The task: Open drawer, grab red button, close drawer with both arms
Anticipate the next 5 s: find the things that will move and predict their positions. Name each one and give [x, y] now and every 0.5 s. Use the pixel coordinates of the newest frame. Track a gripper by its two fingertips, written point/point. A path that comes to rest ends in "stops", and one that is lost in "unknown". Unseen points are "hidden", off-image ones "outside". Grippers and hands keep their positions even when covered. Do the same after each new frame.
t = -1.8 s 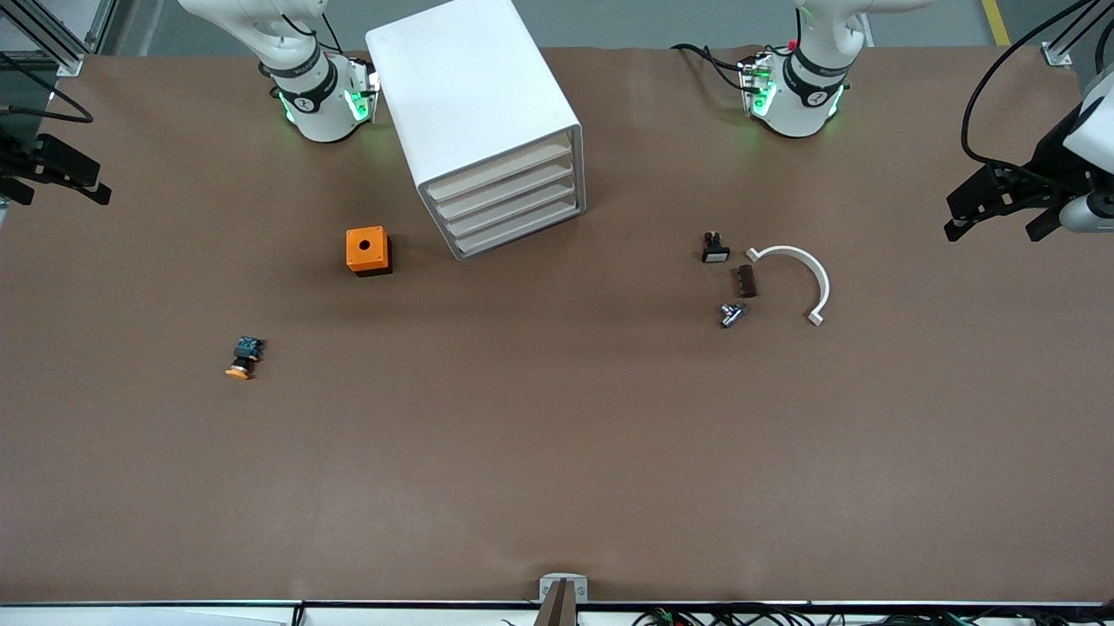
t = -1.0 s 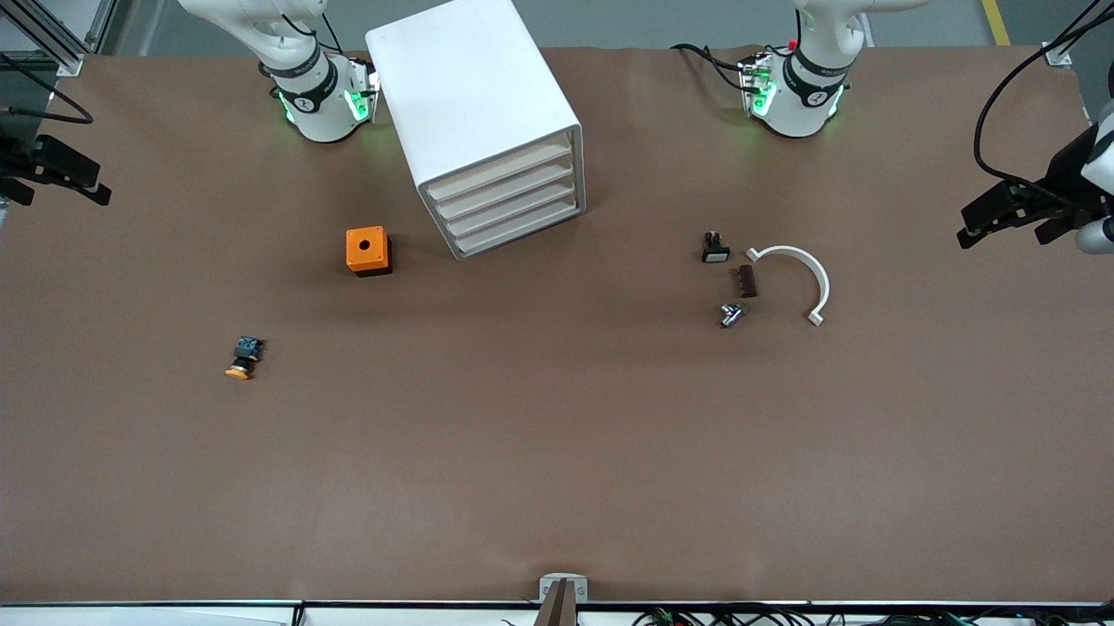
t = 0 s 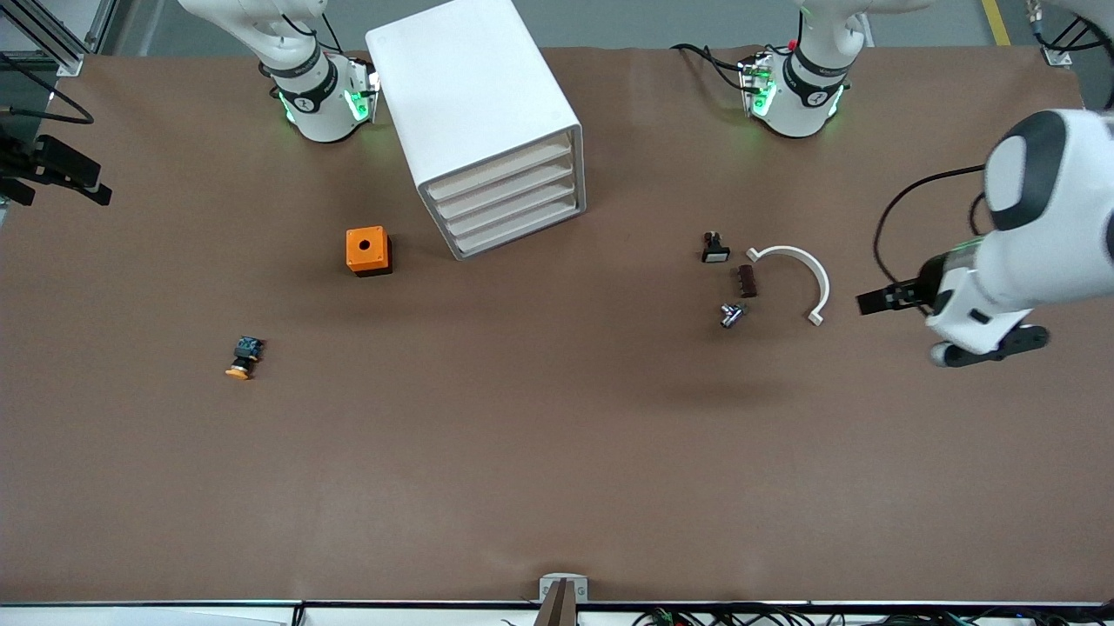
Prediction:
white drawer: [479, 115] [479, 115] [479, 115] [479, 115] [479, 115] [479, 115] [479, 115] [479, 115] [479, 115] [483, 127] [492, 150]
robot's left gripper: [864, 306]/[921, 292] [741, 290]/[787, 257] [663, 272]/[695, 231] [625, 266]/[640, 223] [593, 237]/[599, 198] [570, 213]/[572, 188] [556, 201]/[557, 178] [550, 191]/[550, 169] [544, 176]/[545, 160] [543, 169]/[543, 162] [546, 176]/[546, 170]
robot's right gripper: [36, 200]/[107, 199] [32, 199]/[104, 198] [33, 219]/[104, 219] [71, 271]/[136, 272] [87, 283]/[149, 288] [138, 276]/[197, 294] [169, 271]/[227, 294] [209, 263]/[264, 290] [237, 258]/[293, 285] [270, 252]/[323, 280] [321, 250]/[372, 281]

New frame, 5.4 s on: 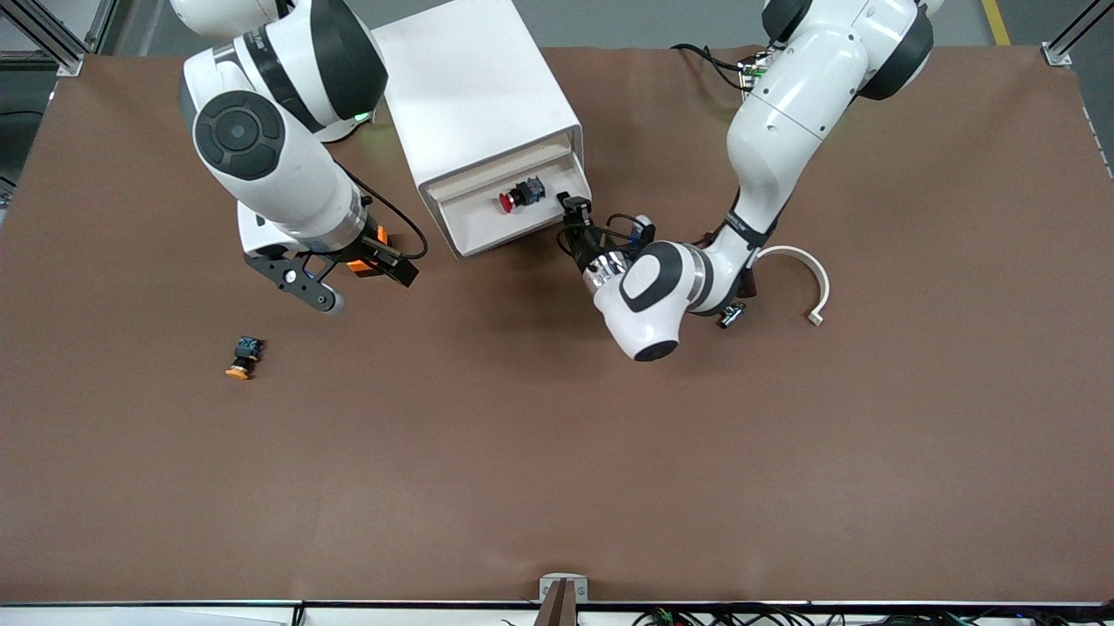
red push button: [522, 195] [527, 205] [532, 215] [536, 223] [536, 223] [536, 223] [536, 223] [536, 223] [536, 223] [515, 234] [433, 277]
white drawer: [500, 169] [504, 179] [508, 190] [512, 198] stops
robot's left gripper: [560, 201]/[560, 194] [579, 228]/[579, 221] [580, 244]/[580, 226] [576, 281]/[592, 238] [593, 311]/[623, 270] [596, 330]/[634, 298] [590, 343]/[633, 316] [596, 344]/[641, 320] [594, 342]/[637, 317] [588, 336]/[631, 310] [570, 318]/[614, 295]
robot's right gripper: [354, 246]/[404, 276] [381, 248]/[427, 282] [430, 244]/[469, 281] [489, 229]/[522, 268] [516, 212]/[547, 250] [525, 202]/[556, 239] [527, 197]/[558, 233] [531, 201]/[556, 230] [536, 206]/[553, 226] [534, 215]/[548, 232] [442, 247]/[461, 263]

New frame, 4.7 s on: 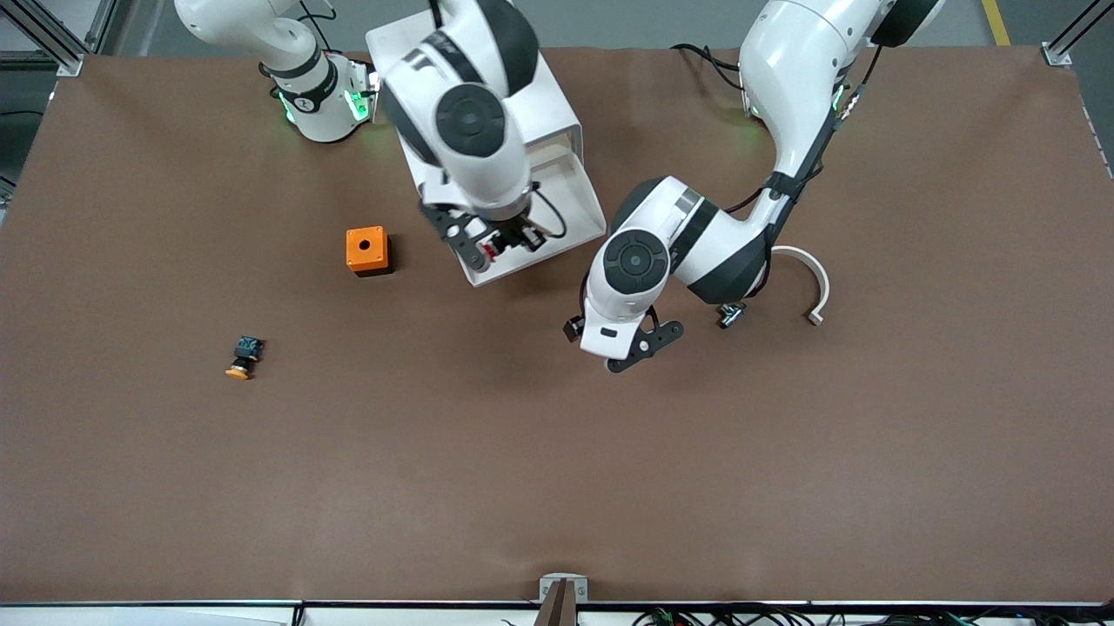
red push button: [498, 243] [384, 303] [331, 352] [296, 370] [290, 371] [294, 369] stops
white drawer: [512, 198] [512, 198] [512, 198] [503, 181] [490, 146] [480, 118] stops
robot's left gripper: [582, 330]/[624, 305] [560, 308]/[604, 286] [538, 281]/[583, 263] [520, 256]/[565, 242] [503, 232]/[549, 220] [491, 211]/[536, 199] [492, 218]/[536, 205] [537, 287]/[582, 264] [605, 343]/[644, 310] [651, 370]/[691, 336] [801, 318]/[858, 304]
robot's right gripper: [507, 221]/[523, 239] [394, 274]/[415, 286] [333, 326]/[355, 333] [293, 355]/[313, 358] [284, 354]/[303, 356] [290, 355]/[309, 357] [290, 354]/[312, 356] [275, 355]/[318, 360] [235, 343]/[281, 344] [161, 291]/[214, 292] [102, 262]/[161, 261]

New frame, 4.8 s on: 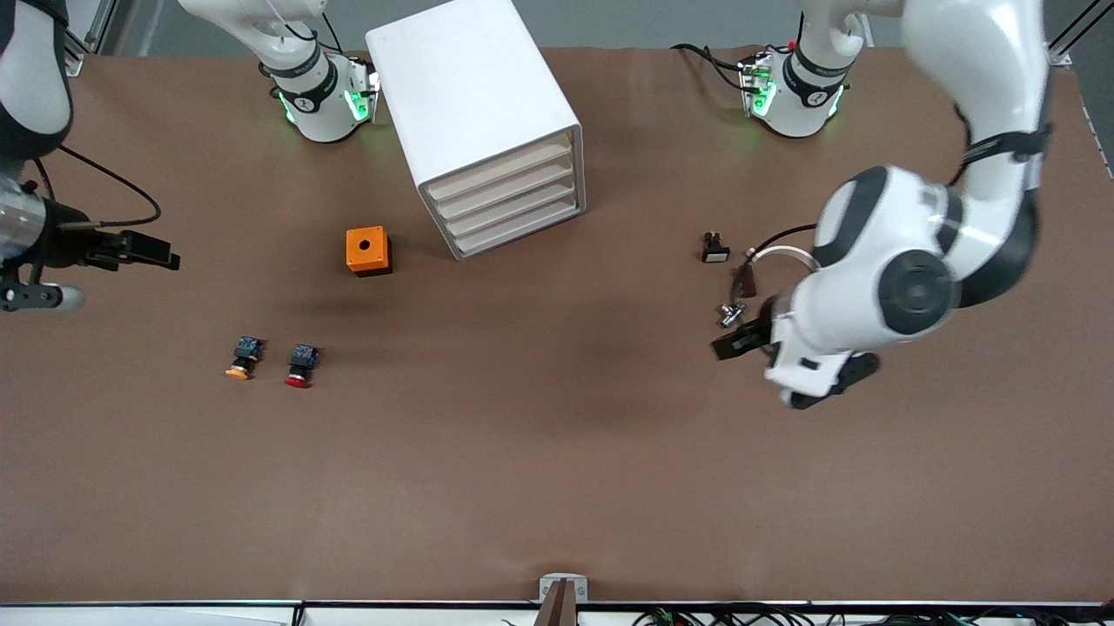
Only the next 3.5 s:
robot's left gripper: [726, 343]/[777, 319] [877, 284]/[937, 280] [886, 254]/[946, 252] [907, 256]/[968, 253] [904, 256]/[967, 255] [928, 244]/[995, 242] [947, 233]/[1018, 232] [940, 232]/[1011, 231]
robot's right gripper: [119, 265]/[176, 264] [92, 264]/[154, 263] [66, 266]/[132, 264] [23, 230]/[93, 230] [30, 218]/[100, 218] [15, 204]/[86, 205] [22, 193]/[94, 191] [17, 187]/[89, 186]

